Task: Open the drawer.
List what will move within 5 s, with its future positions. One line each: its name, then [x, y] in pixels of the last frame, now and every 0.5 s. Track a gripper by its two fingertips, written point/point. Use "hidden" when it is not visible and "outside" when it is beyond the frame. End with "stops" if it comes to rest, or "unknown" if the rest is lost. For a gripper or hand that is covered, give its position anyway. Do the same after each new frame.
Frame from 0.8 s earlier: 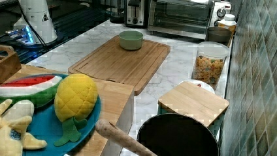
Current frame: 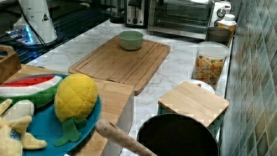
wooden drawer with black handle: [54, 103] [54, 103] [54, 103] [54, 103] [54, 103] [54, 103] [54, 103] [54, 103] [56, 100] [63, 91] [73, 80]
black robot gripper: outside outside [109, 39]/[123, 31] [101, 44]/[117, 38] [94, 50]/[111, 44] [88, 61]/[106, 55] [84, 75]/[102, 68] [78, 83]/[97, 76] [75, 84]/[95, 77] [82, 75]/[102, 69] [91, 66]/[111, 60]

